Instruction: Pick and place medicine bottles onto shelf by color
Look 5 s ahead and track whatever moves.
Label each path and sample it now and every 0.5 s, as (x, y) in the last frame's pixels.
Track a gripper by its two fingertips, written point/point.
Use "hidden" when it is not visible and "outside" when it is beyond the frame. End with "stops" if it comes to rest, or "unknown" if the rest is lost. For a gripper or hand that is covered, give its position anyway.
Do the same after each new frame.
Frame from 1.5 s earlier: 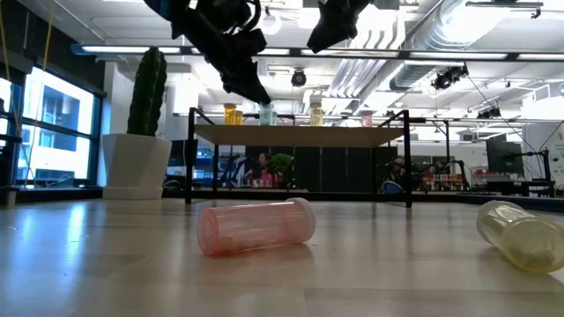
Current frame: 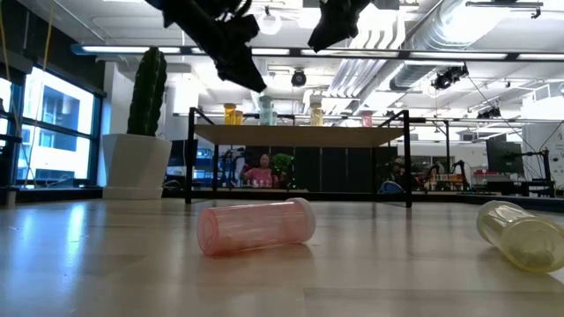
pale yellow medicine bottle: (523, 236) (523, 236) (523, 236) (523, 236) (523, 236) (523, 236) (523, 236) (523, 236) (522, 236) (517, 239) (511, 232)
robot's left gripper: (260, 89)/(264, 87) (241, 69)/(243, 64) (224, 86)/(224, 79) (220, 79)/(215, 70) (199, 70)/(184, 57) (181, 66)/(158, 52) stops
robot's right gripper: (310, 47)/(314, 52) (329, 47)/(333, 54) (353, 59)/(359, 67) (376, 77)/(394, 89) (387, 51)/(417, 77) outside outside/(443, 4) (461, 111)/(540, 122) (487, 185)/outside (495, 249)/outside (507, 242)/(535, 242)

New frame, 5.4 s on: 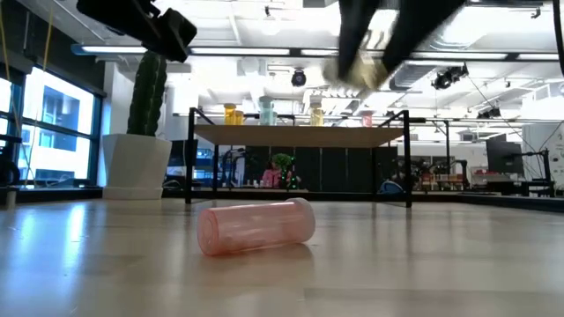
robot's left gripper: (187, 63)/(164, 50) outside outside outside outside outside outside outside outside outside outside
robot's right gripper: (354, 87)/(375, 93) outside outside outside outside outside outside outside outside outside outside

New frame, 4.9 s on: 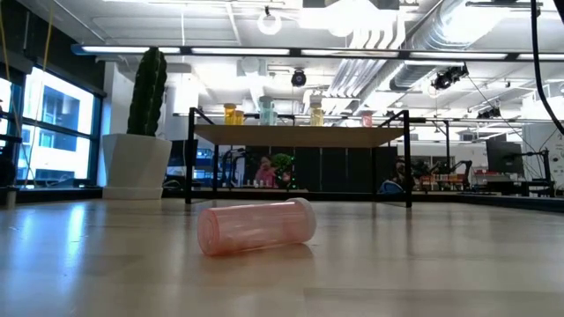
pale yellow medicine bottle: hidden (248, 9) (236, 31) (237, 32) (241, 26) (243, 25) (245, 26) (270, 22) (303, 41) (323, 67) (320, 90)
robot's left gripper: outside (258, 3)/(257, 0) (241, 46)/(238, 43) (243, 42)/(240, 39) (248, 34)/(245, 31) (249, 32)/(247, 29) (250, 32)/(248, 29) (248, 39)/(248, 37) (246, 43)/(248, 43) stops
robot's right gripper: outside outside outside (239, 3)/(245, 14) (234, 4)/(238, 16) (236, 10)/(239, 16) (238, 13)/(240, 18) (255, 15)/(257, 19) (301, 16)/(302, 19) (318, 63)/(320, 65) (314, 78)/(317, 80)

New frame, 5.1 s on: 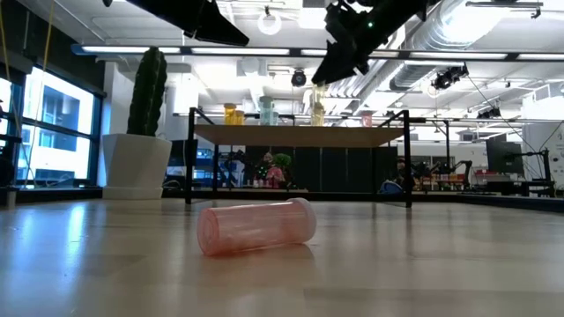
pale yellow medicine bottle: (319, 94) (318, 108) stops
robot's left gripper: (246, 43)/(248, 43) (246, 43)/(248, 43) (246, 43)/(248, 43) (245, 44)/(248, 45) (245, 45)/(247, 45) (245, 45)/(247, 46) (234, 66)/(236, 64) (218, 82)/(219, 76) (172, 78)/(169, 57) (82, 103)/(69, 72) outside
robot's right gripper: (313, 83)/(316, 85) (311, 101)/(315, 102) (311, 103)/(315, 105) (312, 104)/(316, 106) (313, 106)/(321, 109) (310, 100)/(317, 103) (309, 88)/(316, 92) (308, 79)/(314, 83) (304, 67)/(310, 75) (303, 51)/(307, 61) (304, 47)/(307, 58)

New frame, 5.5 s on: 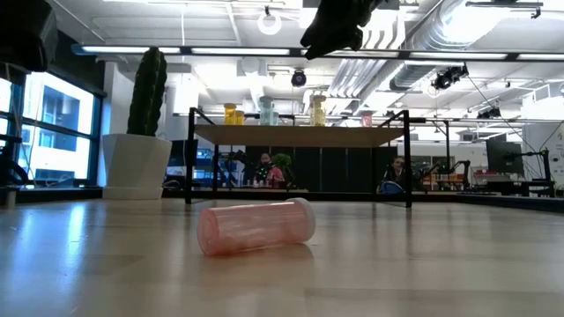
pink medicine bottle: hidden hidden hidden (99, 148) (220, 75) (312, 22) (330, 16) (334, 18) (334, 23) stops
robot's left gripper: outside outside outside (5, 223)/outside (247, 104)/(250, 92) (335, 25)/(341, 14) (337, 27)/(344, 21) (339, 26)/(345, 22) (336, 34)/(341, 32) (337, 34)/(343, 31) (332, 43)/(343, 39)
robot's right gripper: (303, 46)/(307, 59) (303, 47)/(307, 59) (309, 53)/(314, 64) (321, 30)/(318, 50) outside/(330, 17) outside outside outside/(330, 0) (339, 2)/(334, 11) stops

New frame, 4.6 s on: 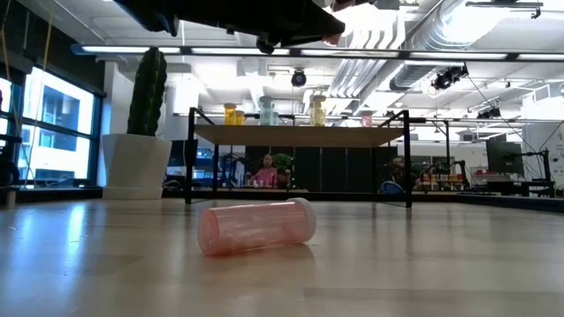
pink medicine bottle: (335, 23) (337, 24) (359, 29) (373, 67) (372, 99) (372, 107) (373, 114) stops
robot's left gripper: (337, 34)/(343, 31) (327, 45)/(340, 42) (297, 34)/(309, 33) (265, 35)/(275, 32) (260, 42)/(270, 39) stops
robot's right gripper: (338, 3)/(334, 10) (337, 8)/(334, 12) (359, 14)/(360, 16) (369, 64)/(372, 65) (367, 94)/(369, 96) (363, 99)/(366, 101) (367, 106)/(369, 108) (368, 112)/(371, 113) (368, 112)/(373, 115) (368, 102)/(374, 106) (377, 64)/(382, 74)

